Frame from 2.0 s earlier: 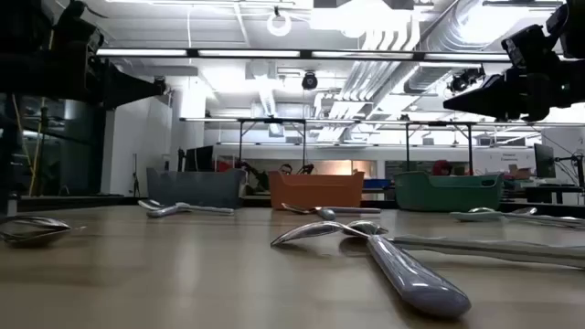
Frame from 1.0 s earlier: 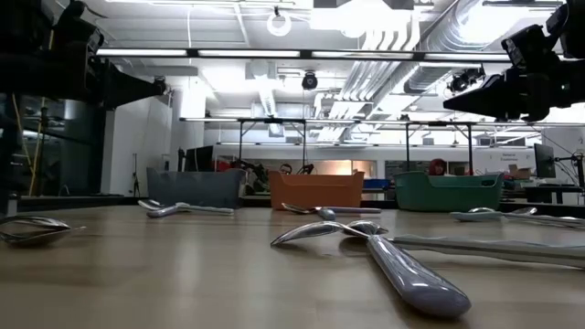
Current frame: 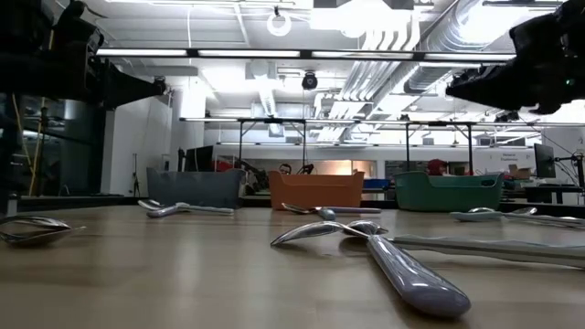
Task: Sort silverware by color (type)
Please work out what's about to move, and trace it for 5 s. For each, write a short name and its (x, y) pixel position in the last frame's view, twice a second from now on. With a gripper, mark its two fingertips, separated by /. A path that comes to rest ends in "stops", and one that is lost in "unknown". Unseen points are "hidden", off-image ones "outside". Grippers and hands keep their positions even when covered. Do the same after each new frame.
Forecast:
purple-handled spoon: (332, 209) (332, 209) (332, 209) (332, 209) (332, 209) (332, 207) (332, 193) (319, 153) (318, 175) (316, 186) hidden
robot's right gripper: (448, 91)/(448, 91) (448, 34)/(448, 34) (389, 59)/(389, 59) (349, 126)/(349, 128) (335, 181)/(338, 181) (335, 215)/(338, 214) (338, 201)/(339, 201) (320, 142)/(320, 142) (317, 172)/(317, 172) (316, 183)/(317, 183) (316, 166)/(316, 166)

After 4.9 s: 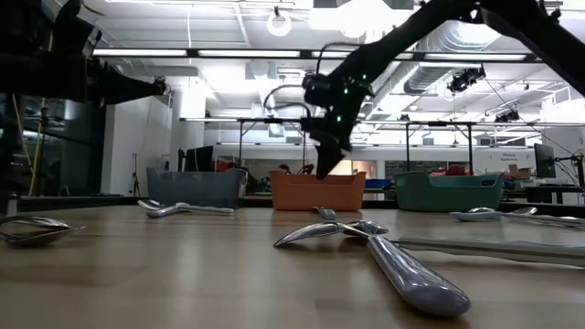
robot's left gripper: (160, 92)/(160, 92) (160, 86)/(160, 86) (160, 77)/(160, 77) (169, 70)/(168, 70) (171, 61)/(171, 61) (194, 41)/(194, 41) (229, 64)/(229, 64) (225, 100)/(225, 100) (220, 157)/(220, 157) (219, 179)/(218, 178) (212, 196)/(209, 197)
robot's right gripper: (318, 176)/(320, 176) (323, 145)/(323, 145) (356, 86)/(356, 86) (361, 72)/(361, 74) (352, 72)/(353, 74) (339, 43)/(339, 43) (317, 88)/(317, 88) (335, 100)/(335, 100) (352, 125)/(352, 125) (356, 131)/(356, 131) (358, 132)/(358, 132)

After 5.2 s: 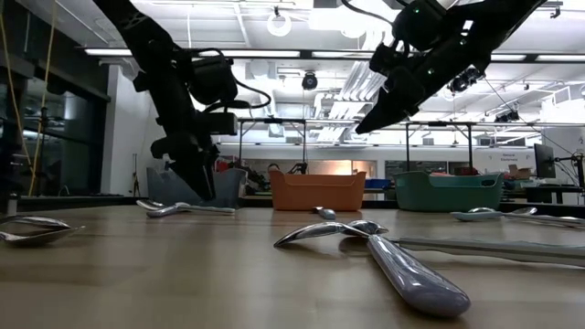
gray-handled spoon: (186, 207) (186, 207) (182, 207) (183, 182) (195, 153) (196, 169) (197, 178) hidden hidden hidden hidden
purple-handled spoon: (168, 210) (168, 210) (163, 211) (152, 211) (144, 211) stops
robot's left gripper: (212, 198)/(208, 200) (204, 211)/(199, 213) (195, 216)/(192, 217) (197, 188)/(196, 188) (212, 147)/(211, 147) (216, 169)/(215, 169) (213, 193)/(212, 193) (221, 183)/(218, 185) (229, 148)/(229, 148) (229, 138)/(229, 138) (227, 132)/(227, 132)
robot's right gripper: (357, 131)/(357, 131) (352, 126)/(352, 126) (351, 123)/(351, 123) (349, 122)/(349, 122) (349, 122)/(349, 122) (350, 123)/(350, 123) (350, 123)/(350, 123) (350, 123)/(350, 123) (357, 131)/(357, 131) (419, 177)/(419, 176) (473, 204)/(461, 203)

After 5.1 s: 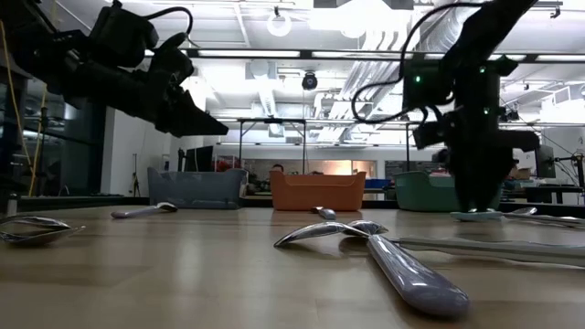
light-blue-handled spoon: (493, 215) (494, 215) (444, 174) (431, 147) (441, 176) hidden hidden hidden hidden hidden hidden
robot's right gripper: (480, 212)/(467, 211) (479, 225)/(476, 224) (432, 175)/(432, 175) (421, 149)/(421, 149) (425, 182)/(425, 182) (427, 199)/(427, 198) (434, 197)/(434, 194) (414, 156)/(414, 156) (372, 113)/(372, 113) (330, 100)/(330, 100) (340, 100)/(340, 100)

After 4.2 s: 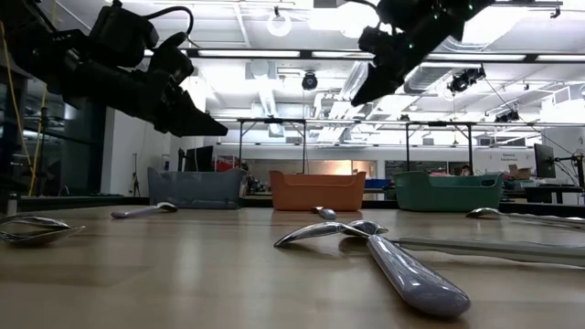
purple-handled spoon: (407, 268) (407, 268) (407, 268) (407, 268) (407, 268) (407, 268) (401, 269) (398, 268) (383, 265) (378, 264) (378, 263)
robot's left gripper: (227, 133)/(227, 133) (224, 134)/(224, 134) (226, 125)/(226, 125) (229, 123)/(229, 123) stops
robot's right gripper: (351, 105)/(351, 105) (333, 101)/(333, 101) (362, 114)/(362, 114) (453, 117)/(447, 126) (461, 160)/(451, 173) (477, 221)/(470, 224) (489, 244)/(480, 245) (484, 245)/(475, 245) (473, 245)/(465, 244) (456, 225)/(449, 230) (466, 264)/(458, 261)

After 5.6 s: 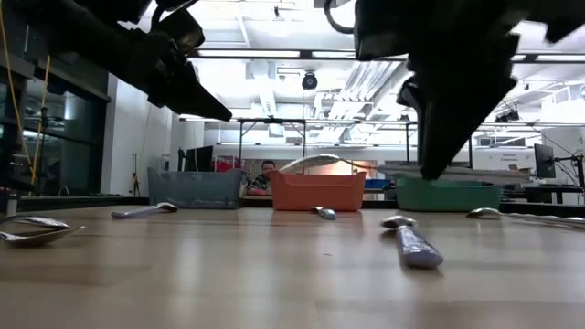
spoon with wavy gray handle: (407, 171) (369, 145) (332, 120) (303, 53) (303, 37) (303, 37) (300, 37) (248, 76) (213, 125) (208, 153) (210, 165)
robot's left gripper: (230, 117)/(230, 117) (236, 105)/(236, 105) (227, 78)/(227, 78) (244, 34)/(242, 25) (299, 12)/outside (310, 3)/outside (308, 11)/(308, 10) (241, 87)/(242, 87) (210, 127)/(210, 127) (213, 152)/(213, 151) (211, 159)/(213, 158)
robot's right gripper: (429, 178)/(429, 178) (363, 188)/(363, 188) (324, 114)/(324, 114) (305, 62)/(305, 62) (304, 43)/(304, 43) (305, 43)/(305, 43) (305, 51)/(305, 53) (315, 86)/(317, 88) stops

